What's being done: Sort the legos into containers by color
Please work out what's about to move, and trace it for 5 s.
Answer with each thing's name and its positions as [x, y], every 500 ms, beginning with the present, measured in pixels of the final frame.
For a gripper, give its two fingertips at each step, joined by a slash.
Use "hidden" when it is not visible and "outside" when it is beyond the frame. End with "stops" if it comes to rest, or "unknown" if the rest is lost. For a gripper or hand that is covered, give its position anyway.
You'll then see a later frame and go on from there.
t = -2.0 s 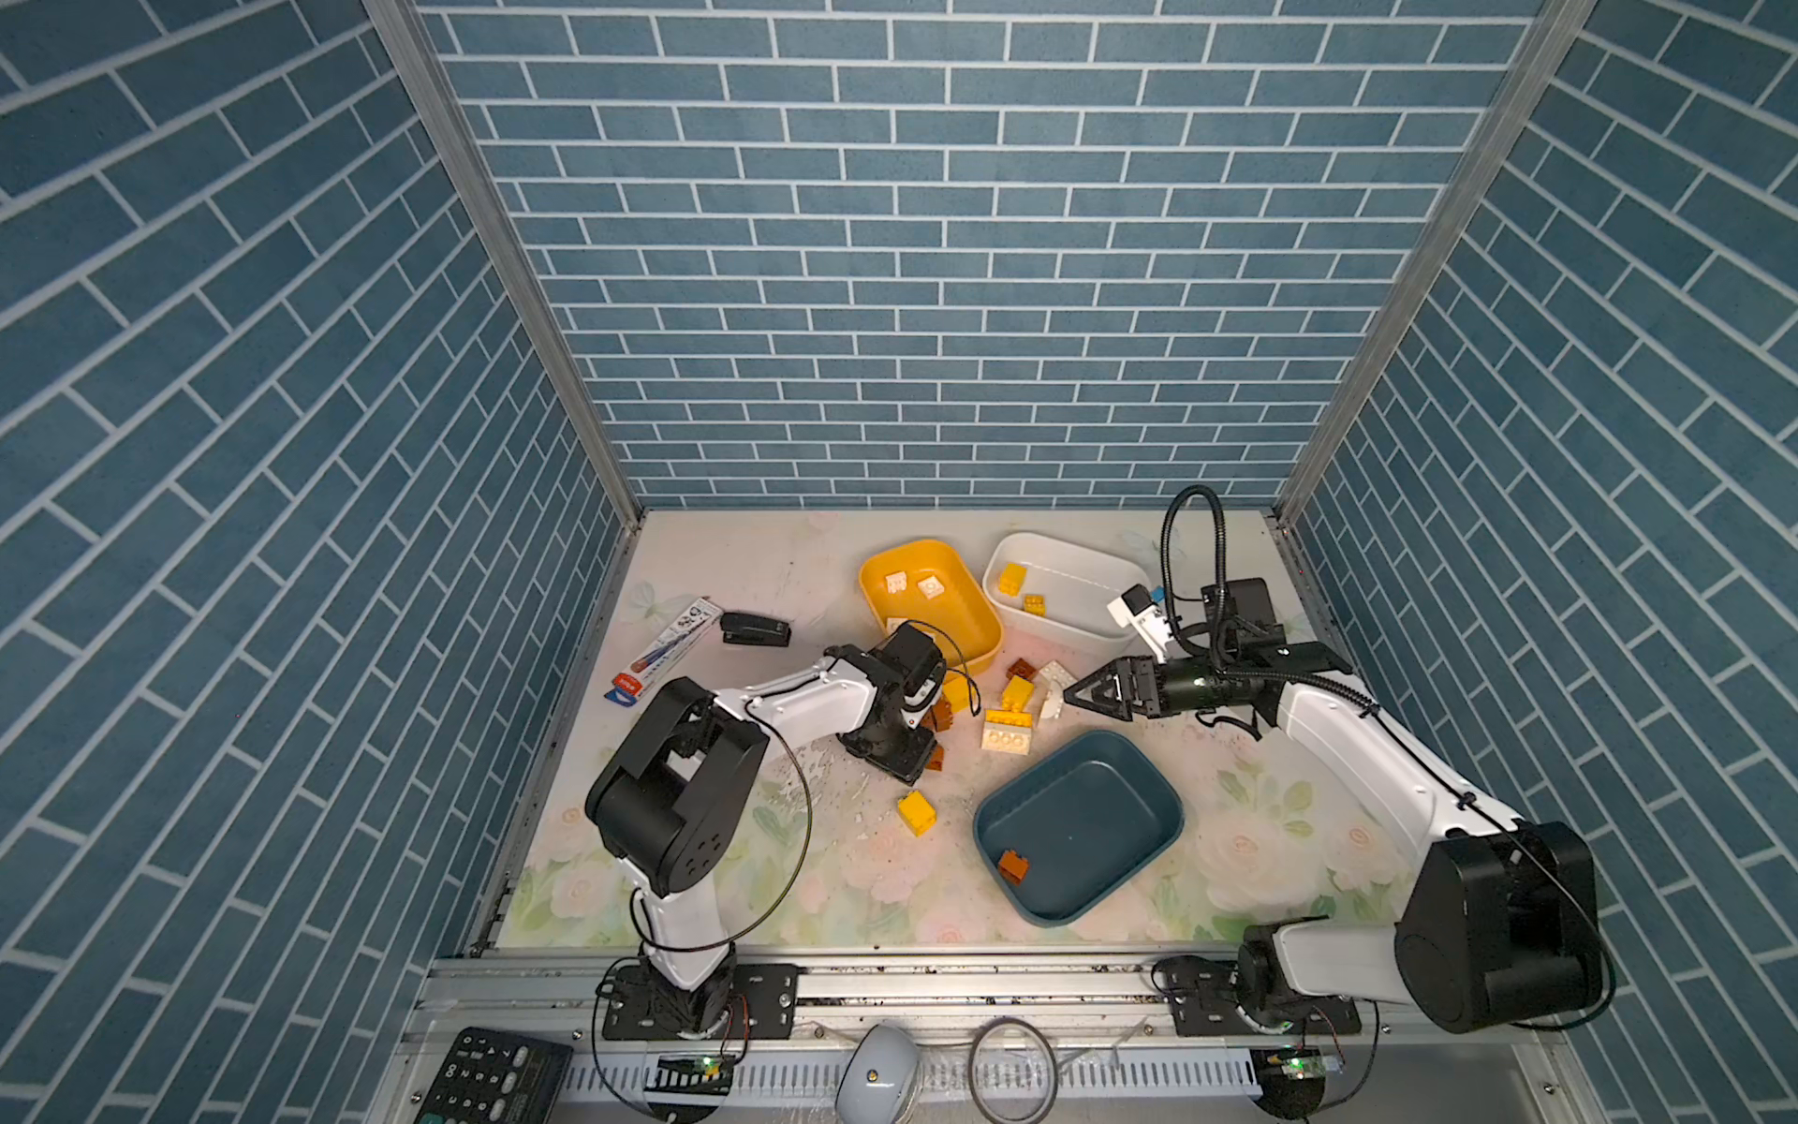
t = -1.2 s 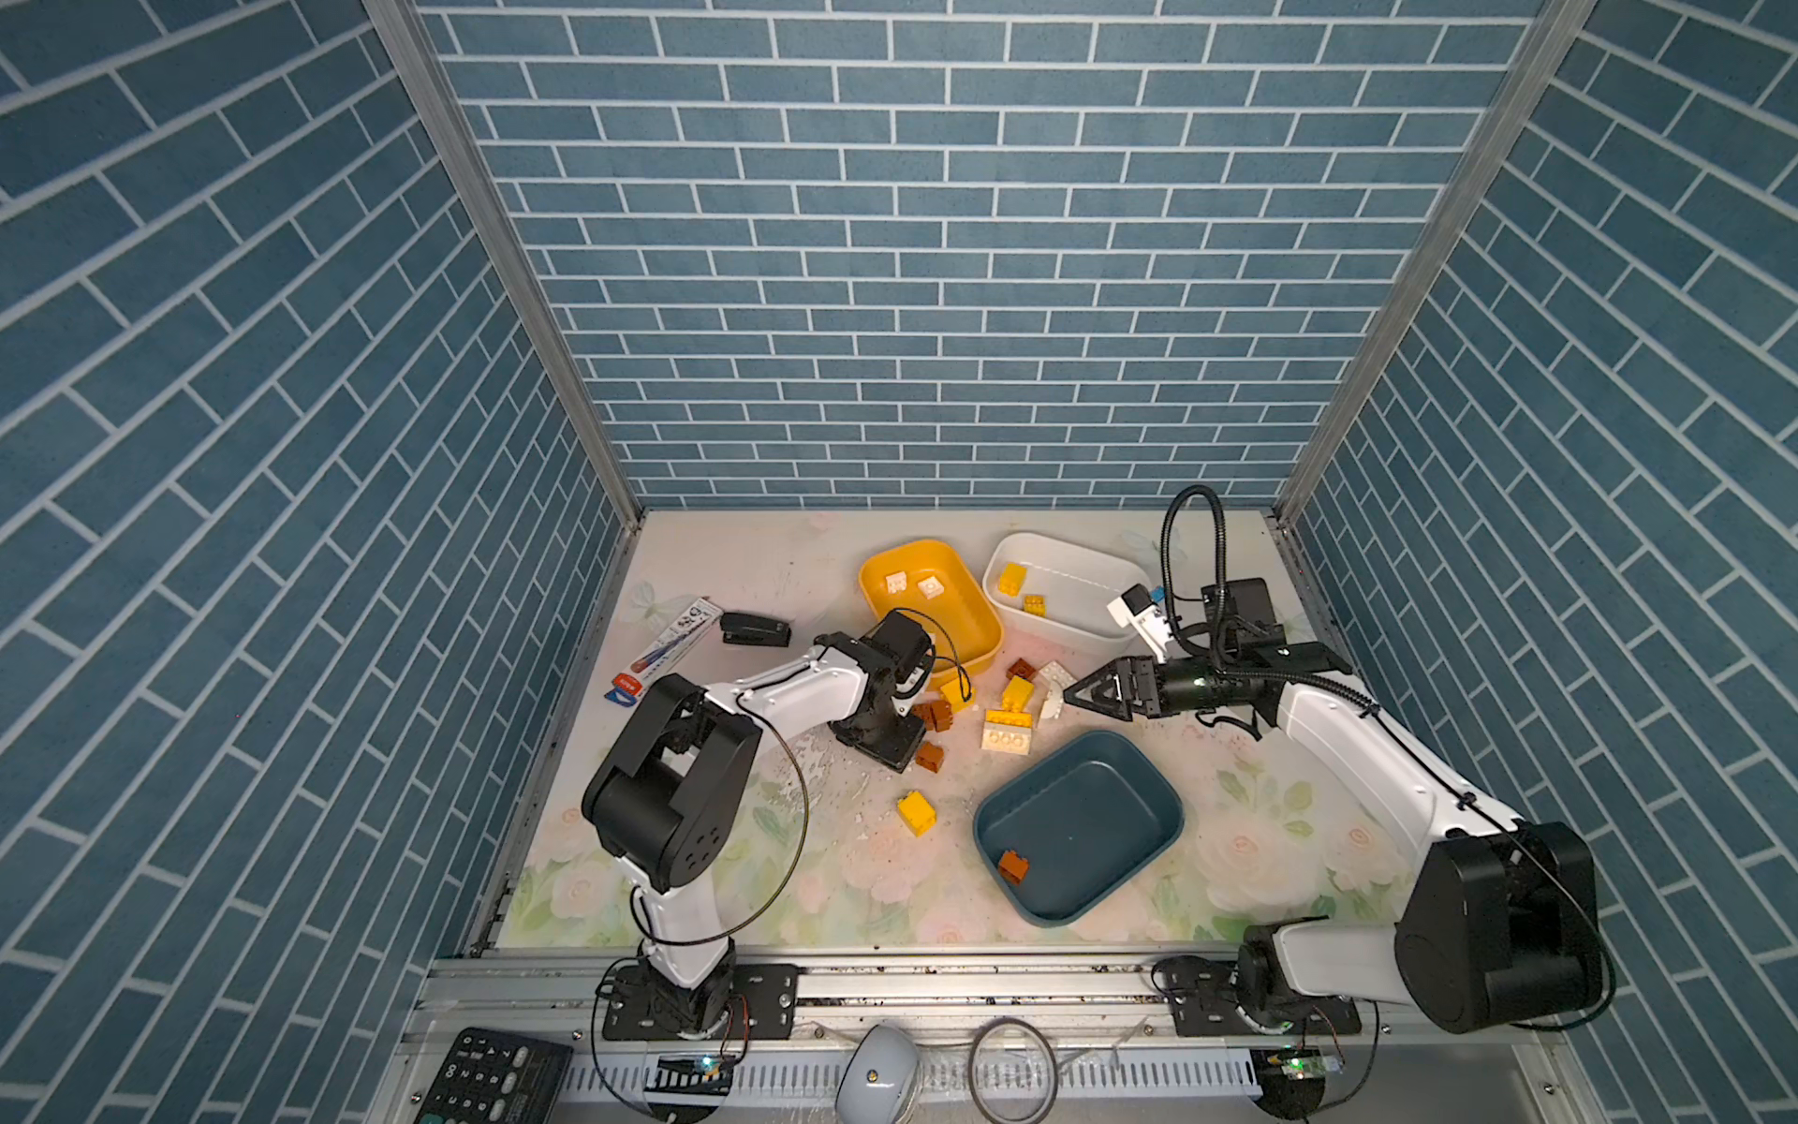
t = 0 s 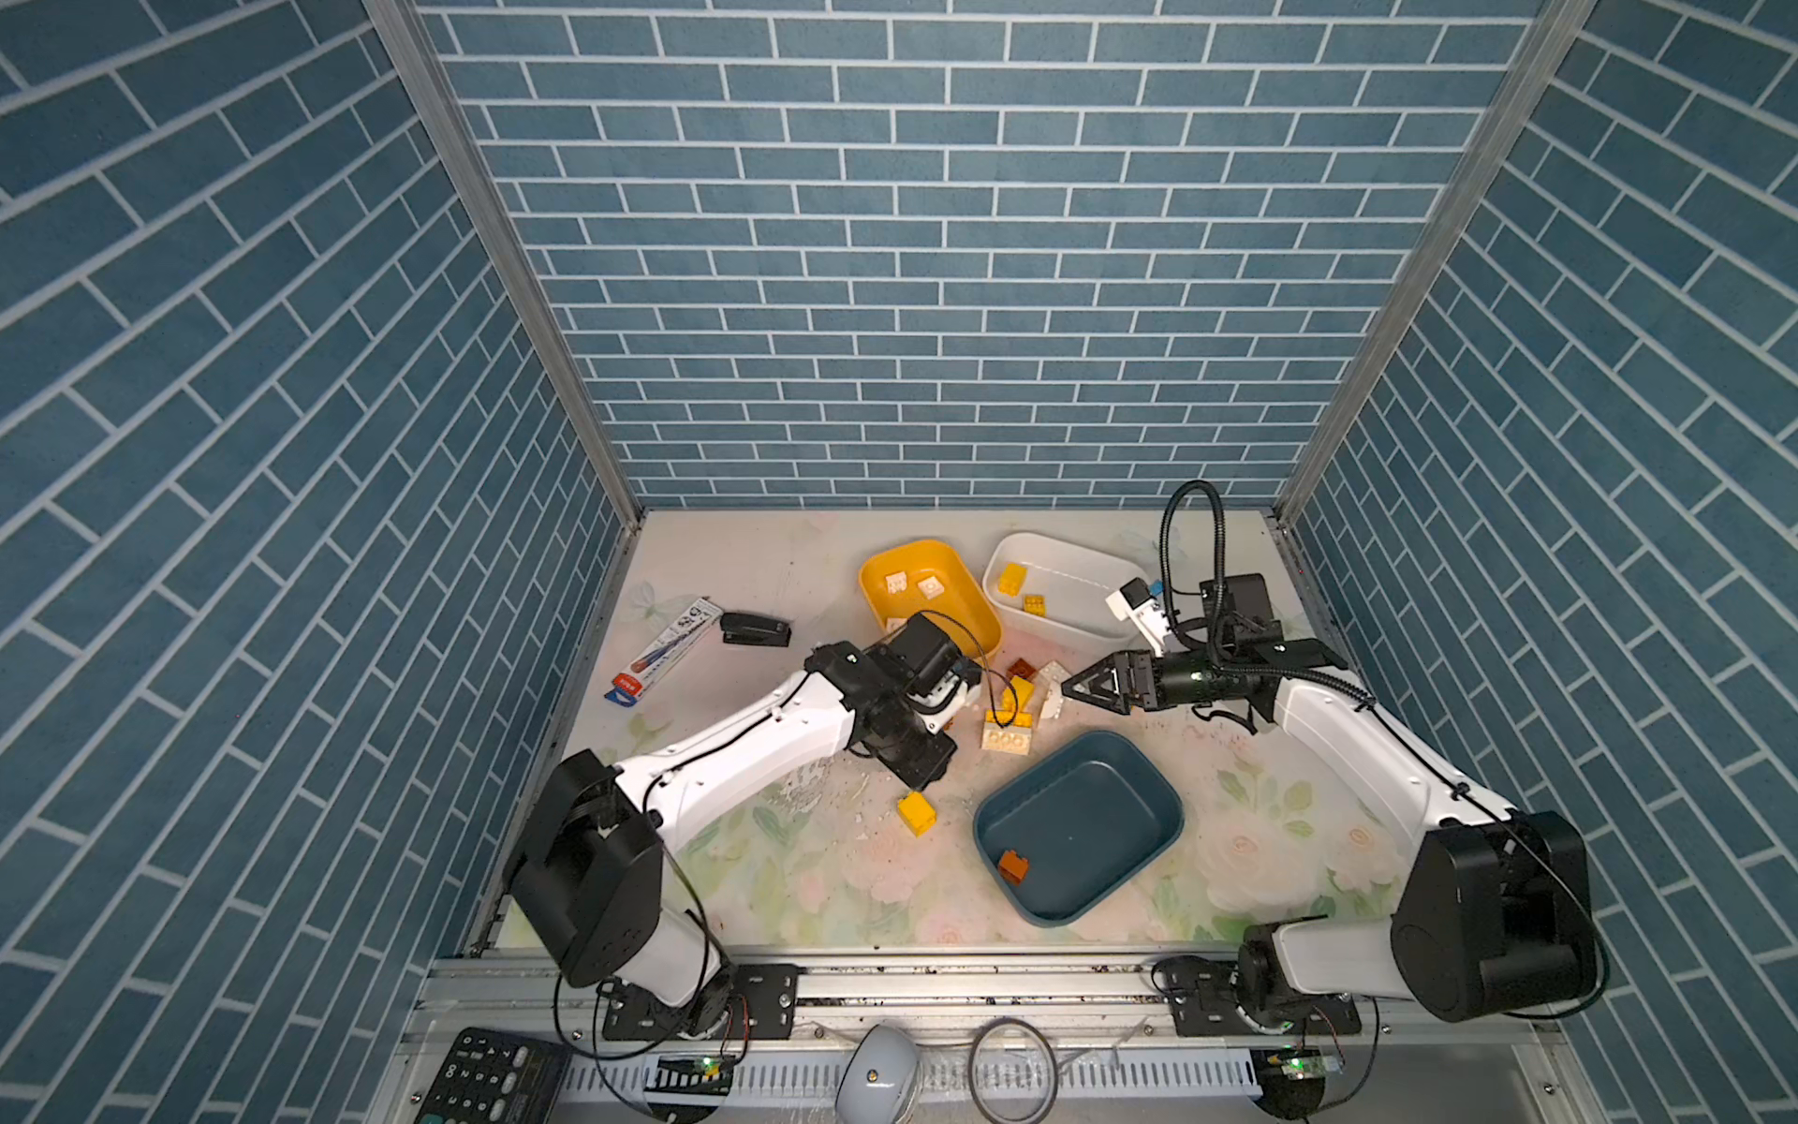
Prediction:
orange-brown lego brick: hidden hidden hidden hidden [930, 756] [930, 756] hidden hidden hidden [1006, 840] [1000, 837]
robot's left gripper: [924, 761]/[941, 776] [1011, 822]/[1027, 843] [967, 771]/[1007, 811] [904, 740]/[951, 766] [904, 743]/[955, 738] [912, 762]/[945, 732] [924, 766]/[935, 755] [934, 727]/[951, 722] [1001, 792]/[1019, 797] [1001, 814]/[1037, 835] [934, 768]/[989, 784]

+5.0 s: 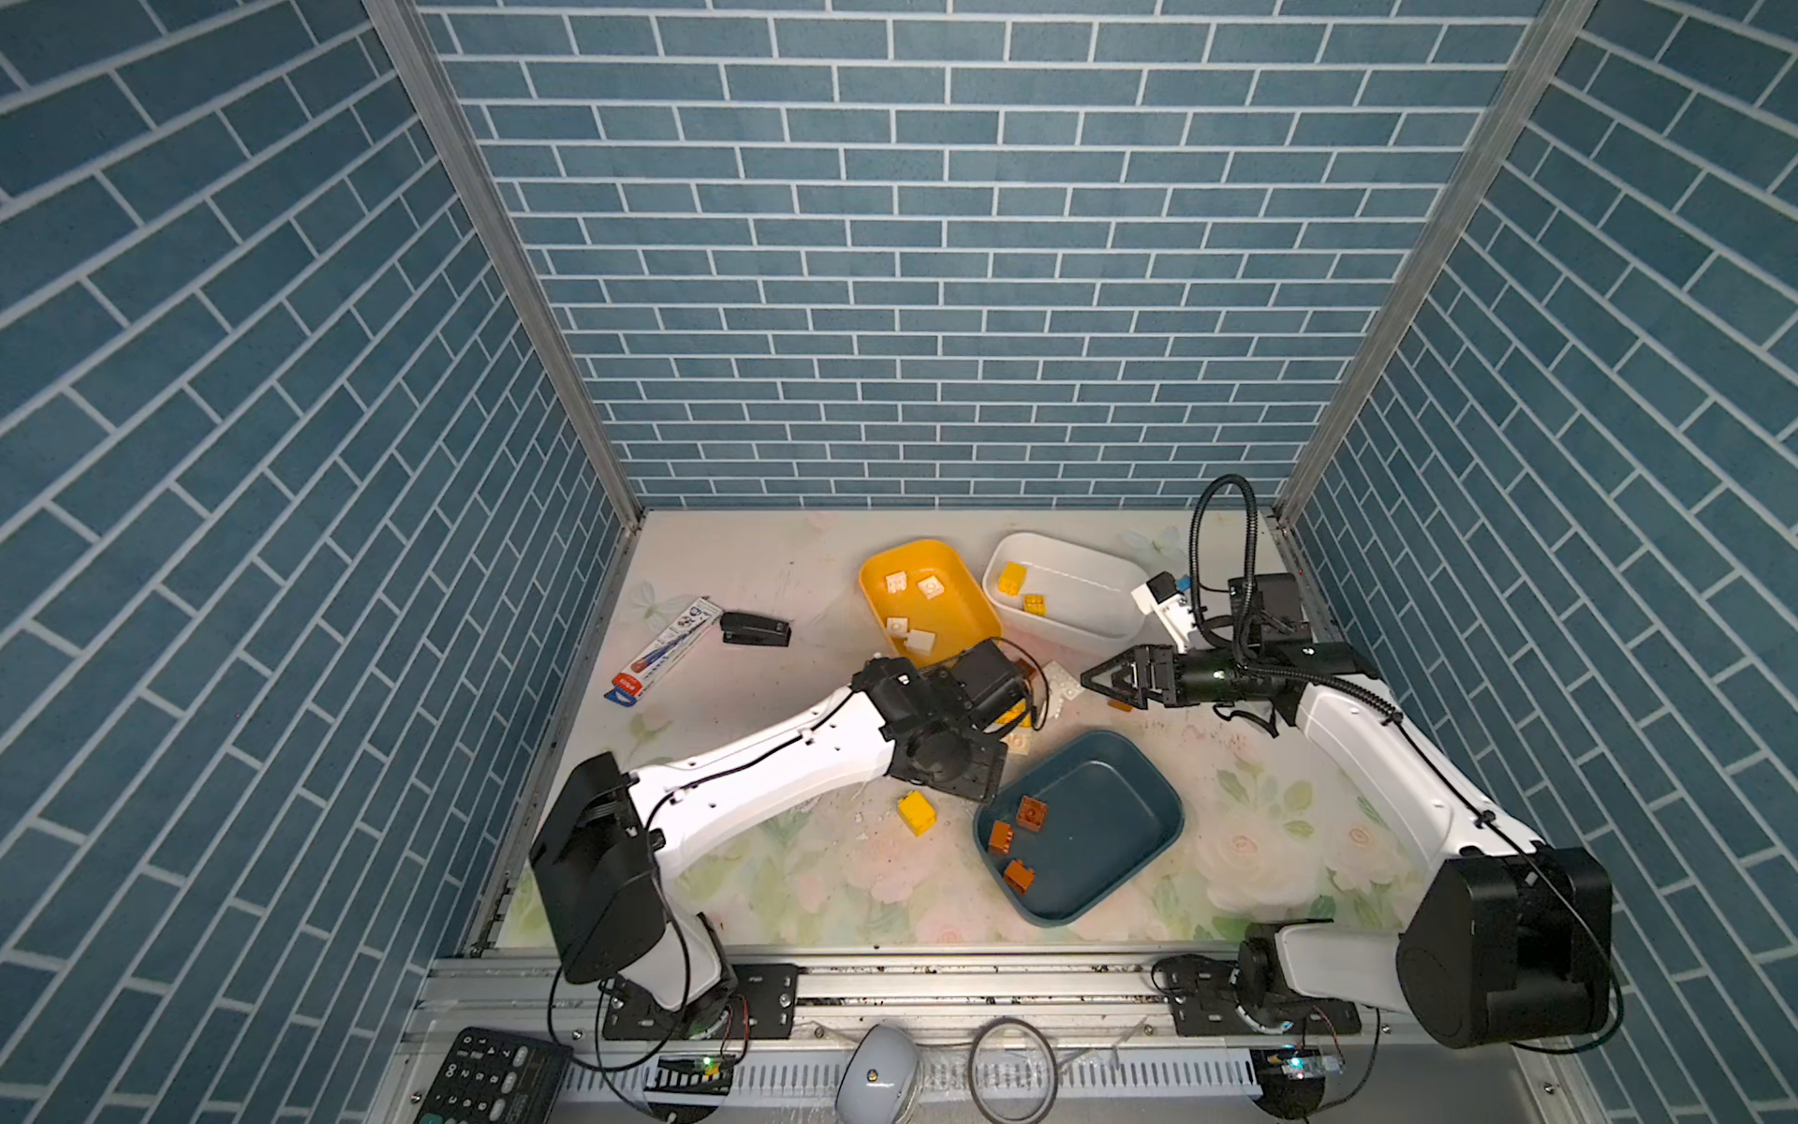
yellow square lego brick: [916, 812] [918, 813] [923, 815] [931, 777] hidden hidden hidden [1073, 582] stops
robot's left gripper: [934, 768]/[989, 784] [884, 803]/[935, 781] [904, 814]/[934, 796] [912, 789]/[935, 780] [959, 646]/[983, 648] [1012, 583]/[1032, 589] [1027, 568]/[1046, 574] [1022, 554]/[1058, 566] [979, 576]/[1026, 597] [906, 688]/[950, 708] [898, 716]/[933, 721]
robot's right gripper: [1084, 679]/[1113, 680] [1070, 684]/[1097, 684] [1064, 692]/[1090, 691] [1065, 695]/[1092, 696] [1076, 660]/[1104, 661] [1093, 639]/[1123, 644] [1104, 634]/[1134, 641] [1104, 632]/[1134, 641] [1102, 633]/[1130, 642] [1095, 649]/[1123, 658] [1092, 658]/[1119, 666]

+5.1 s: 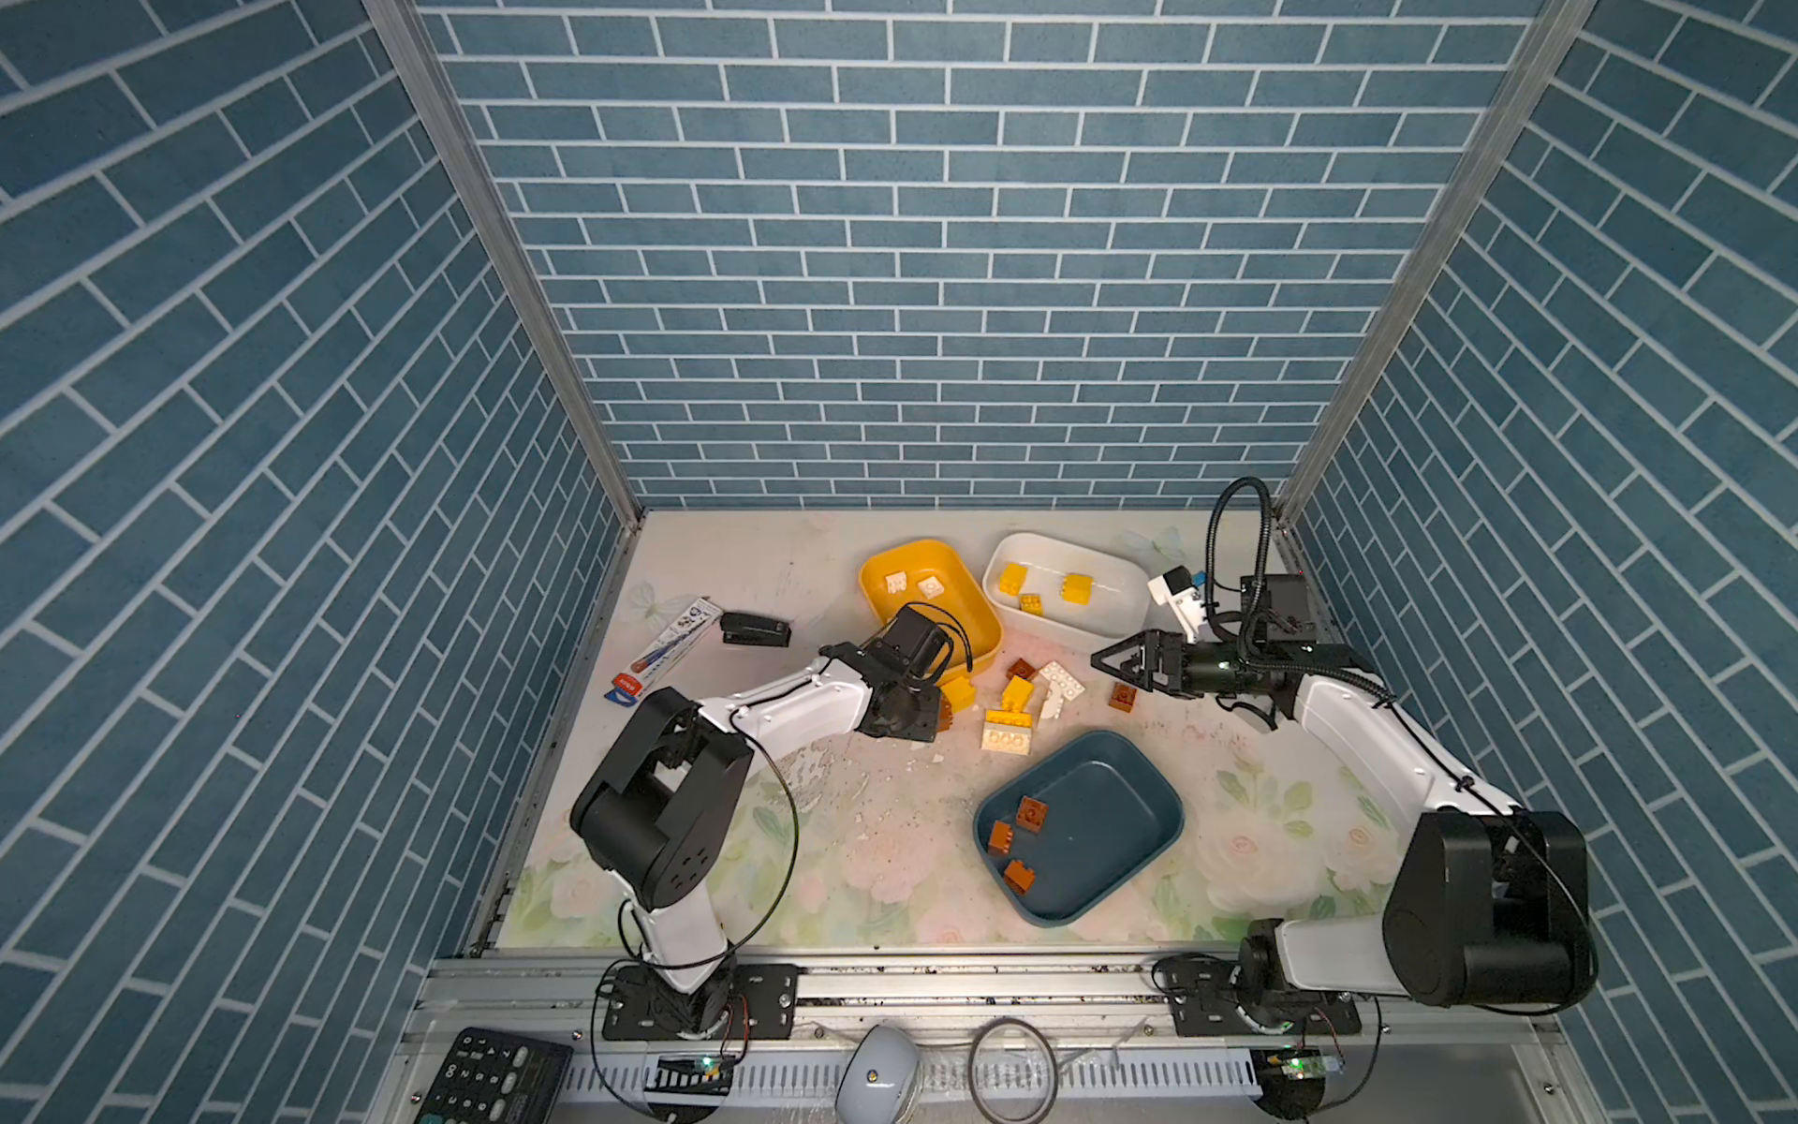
robot's left gripper: [898, 718]/[930, 722] [903, 720]/[933, 722] [890, 723]/[919, 725] [879, 721]/[914, 724] [888, 707]/[917, 714] [895, 711]/[914, 717] [983, 762]/[1003, 775] [1018, 819]/[1047, 849] [969, 747]/[1018, 773] [918, 726]/[963, 725] [923, 719]/[959, 716]

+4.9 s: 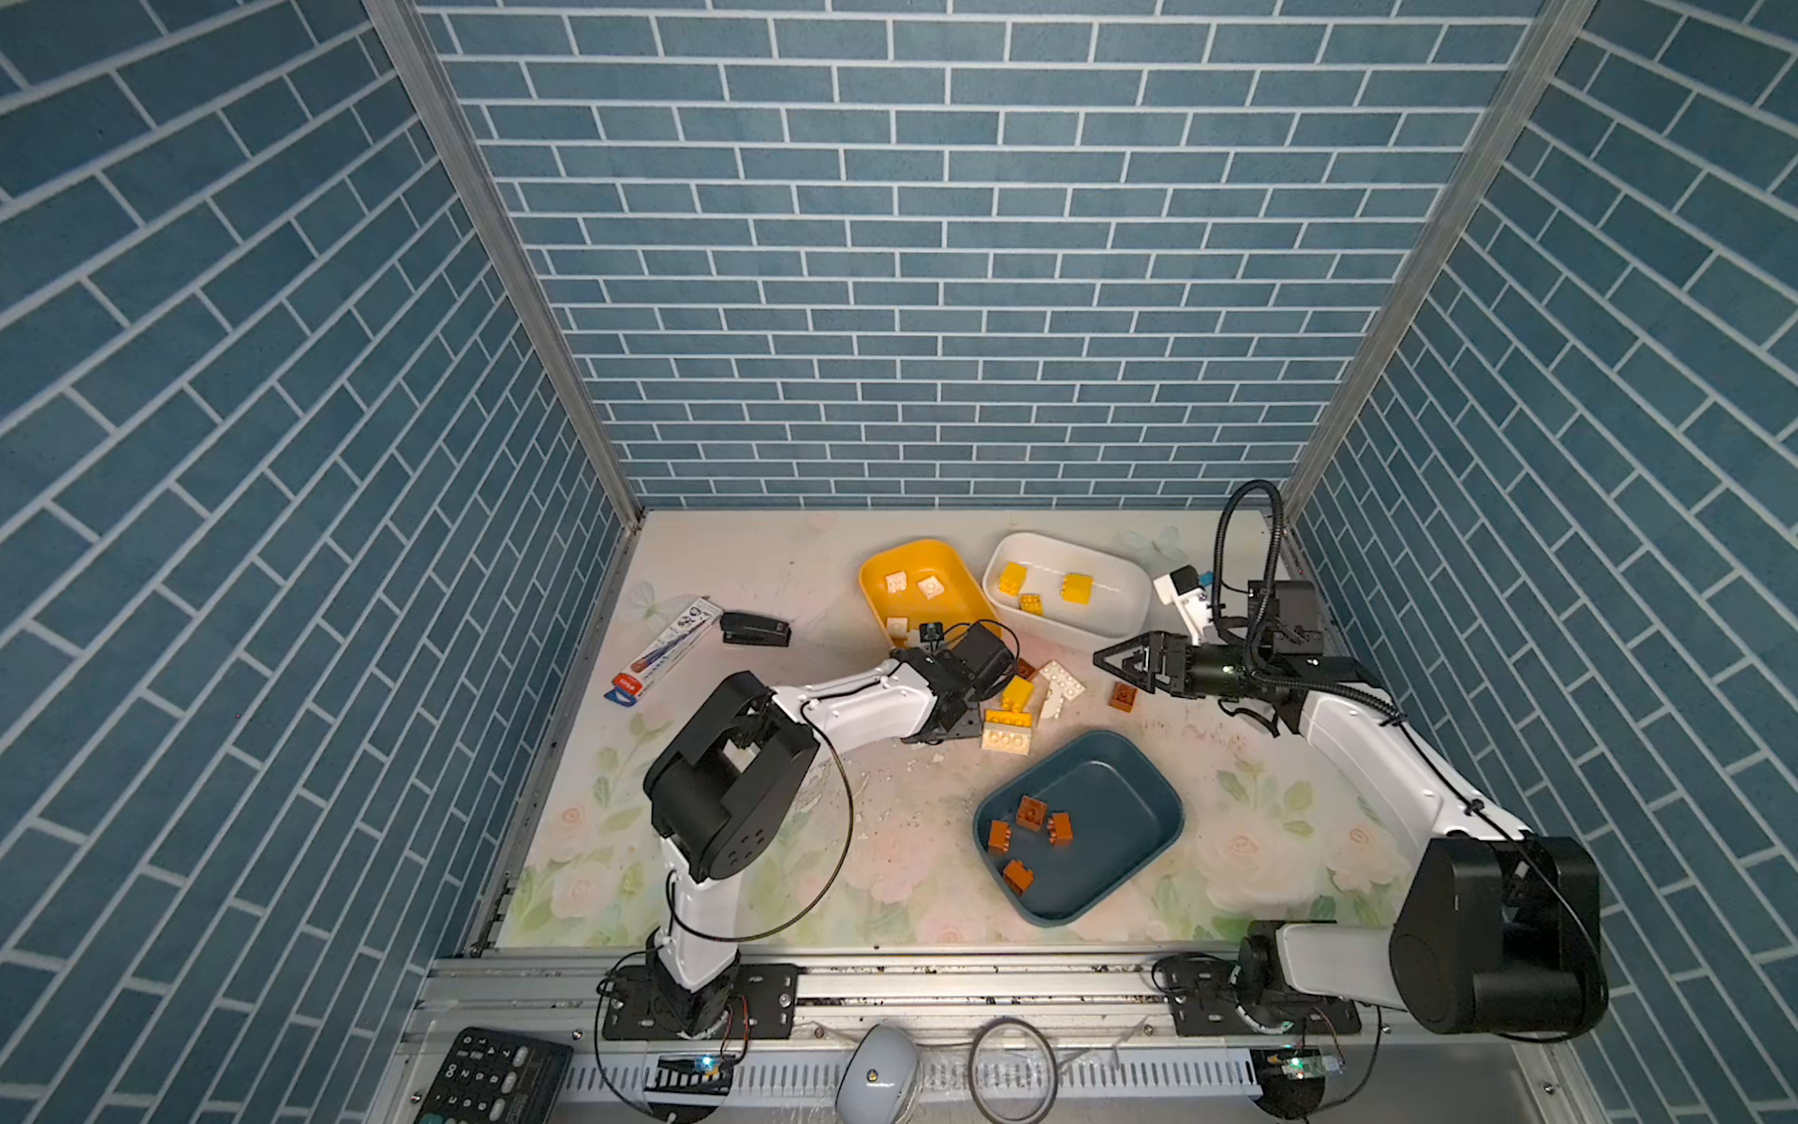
robot's left gripper: [920, 721]/[959, 717] [935, 714]/[954, 713] [934, 722]/[950, 722] [1010, 778]/[1027, 787] [1031, 819]/[1066, 847] [991, 756]/[1033, 786] [954, 700]/[1003, 714] [947, 699]/[998, 696] [938, 708]/[985, 695] [931, 710]/[976, 695] [920, 713]/[962, 698]

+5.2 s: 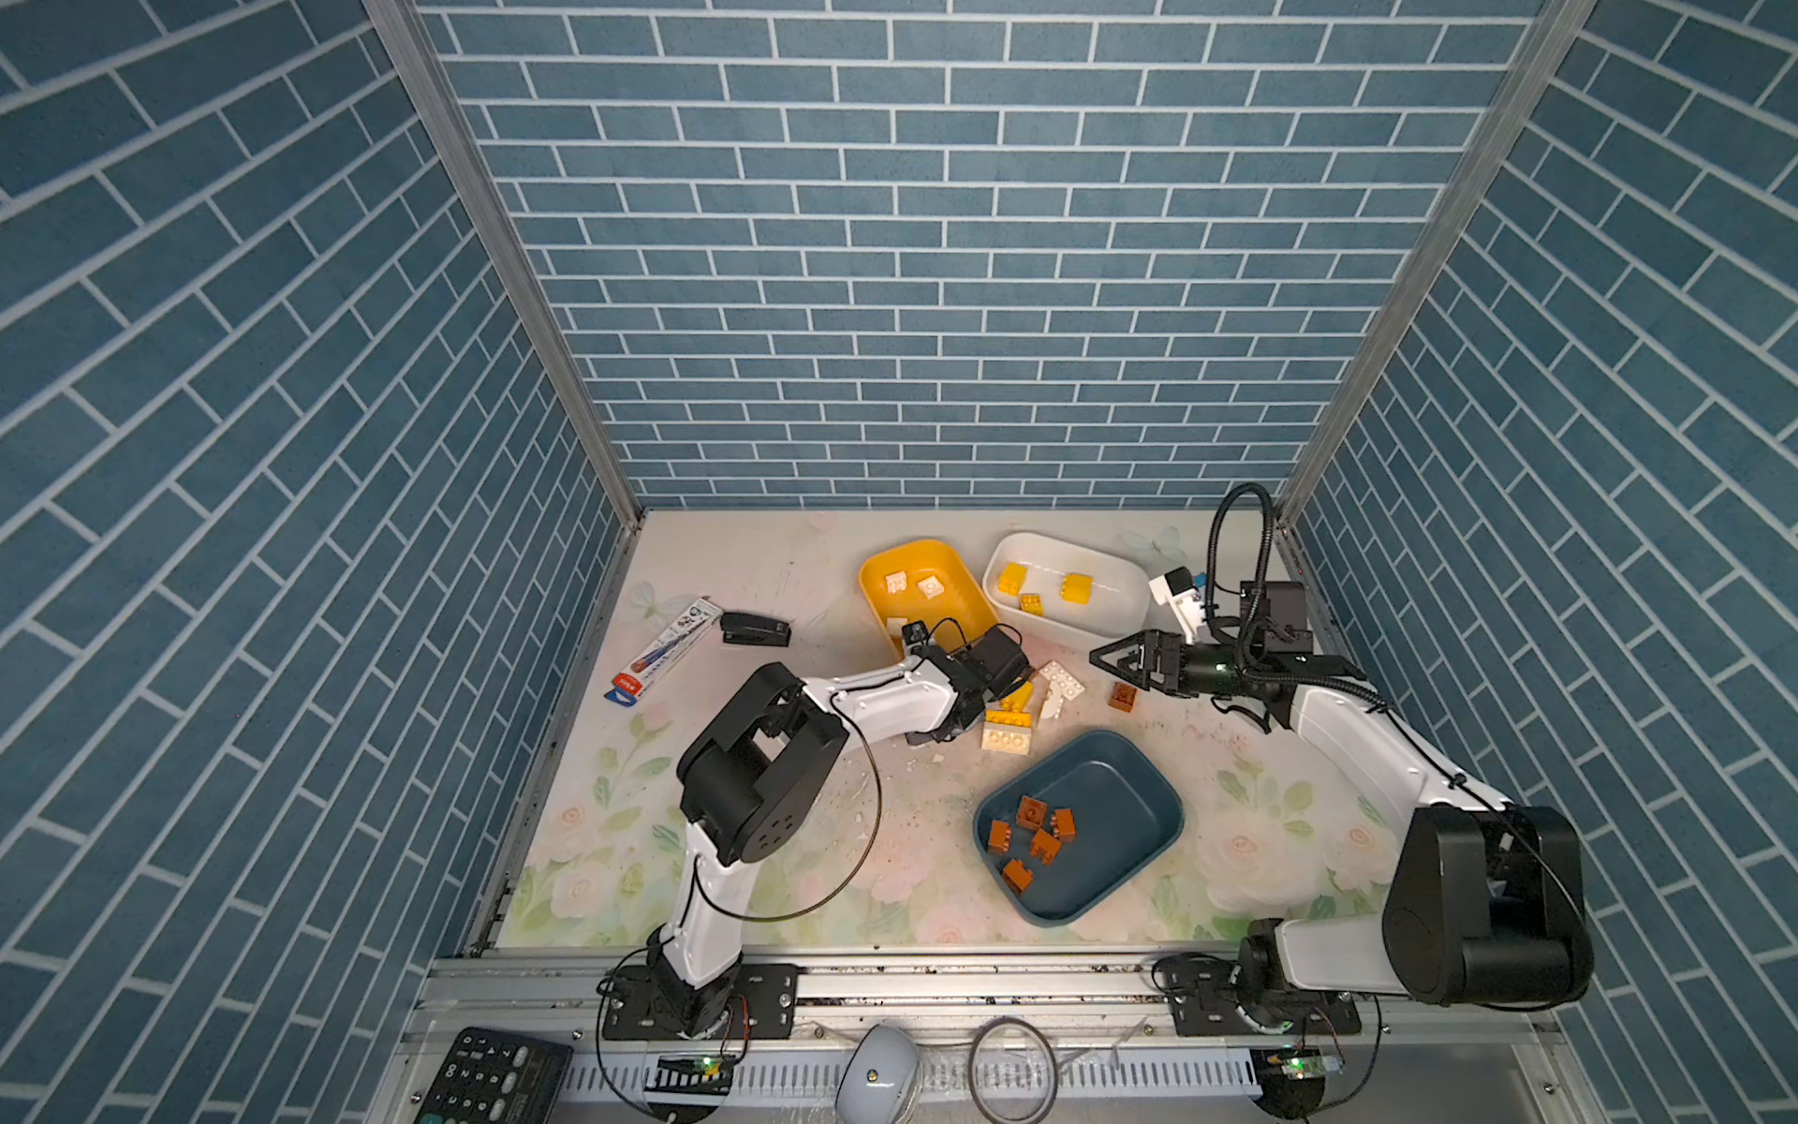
robot's left gripper: [911, 716]/[947, 704] [869, 731]/[907, 720] [871, 722]/[919, 719] [883, 710]/[923, 731] [897, 709]/[926, 724] [900, 716]/[919, 725] [947, 692]/[967, 703] [1022, 608]/[1041, 617] [1027, 569]/[1049, 578] [1014, 583]/[1055, 600] [1022, 648]/[1063, 670]

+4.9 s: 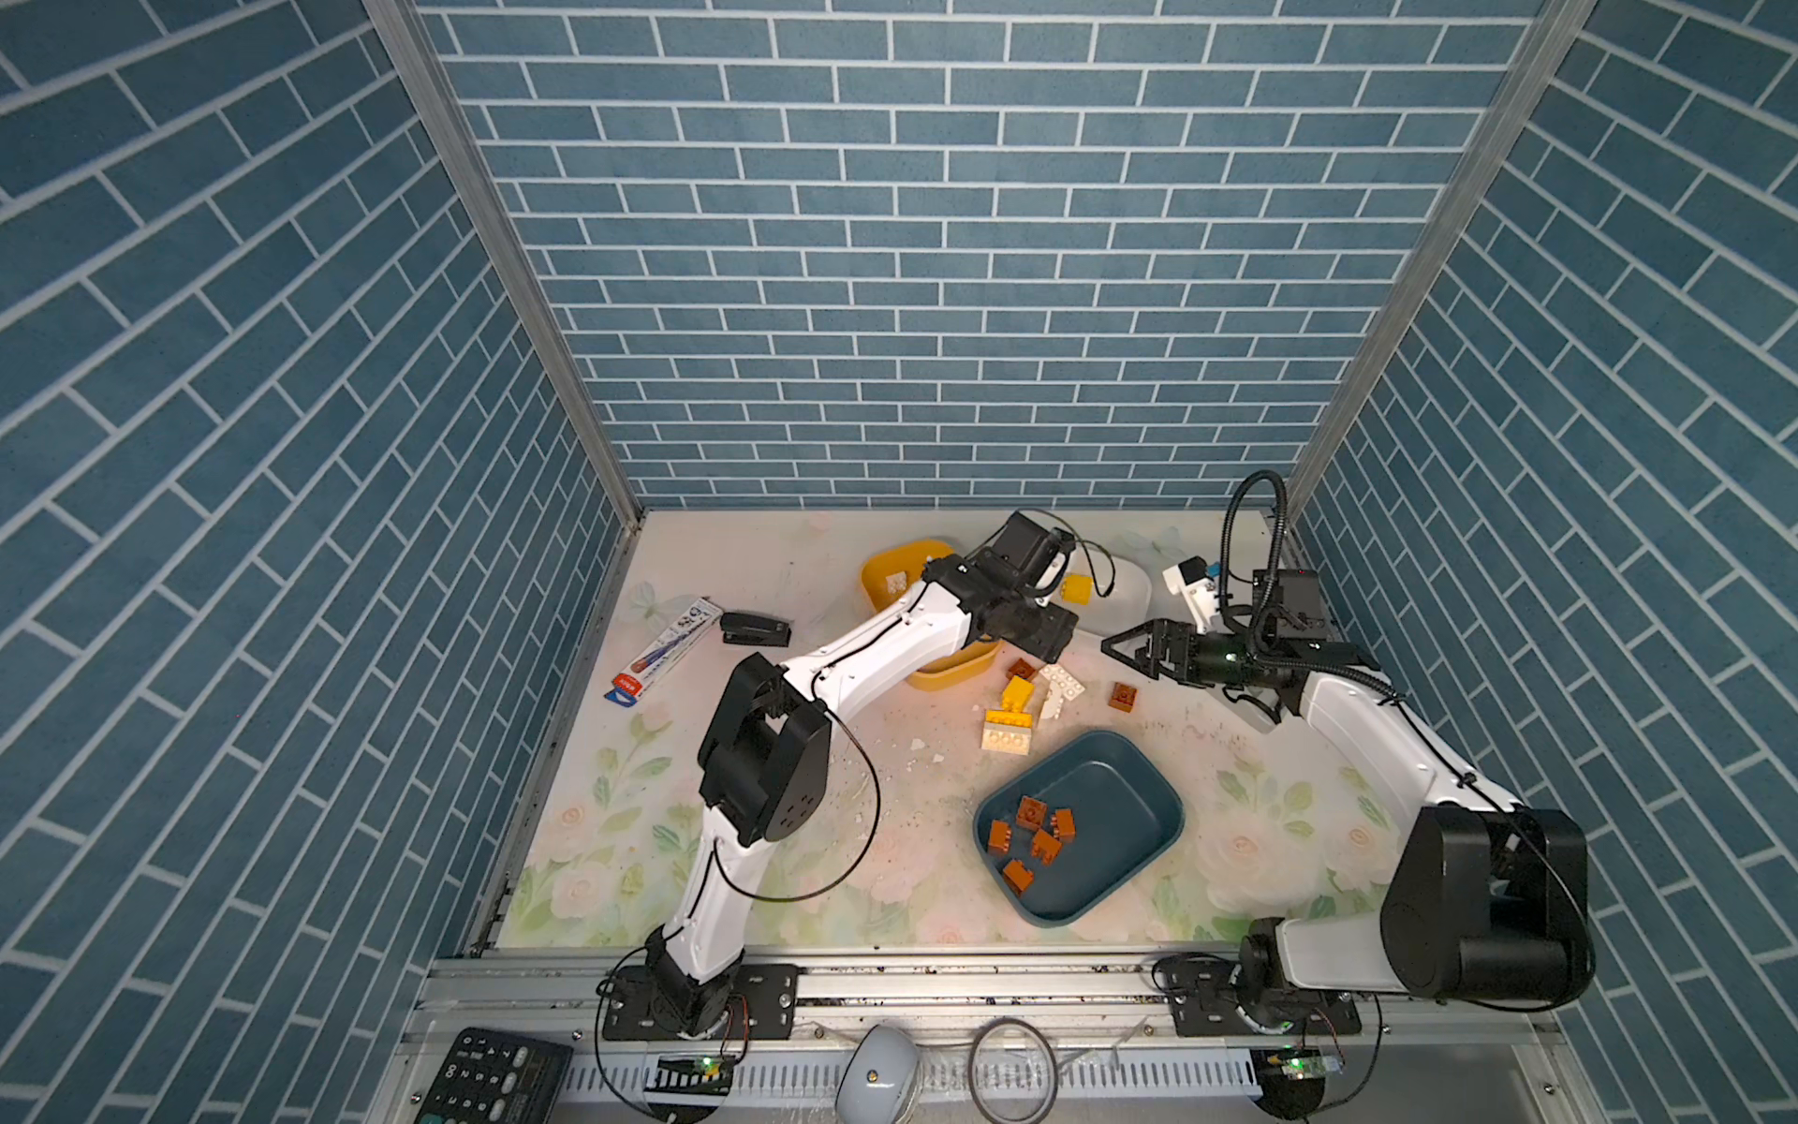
yellow lego brick: [1014, 694] hidden hidden hidden hidden hidden [1082, 613] stops
robot's left gripper: [1024, 616]/[1066, 638] [1007, 676]/[1045, 698] [1004, 691]/[1032, 709] [1007, 689]/[1025, 700] [1056, 590]/[1076, 600] [1033, 588]/[1056, 597] [1030, 600]/[1069, 620] [1015, 657]/[1049, 680] stops

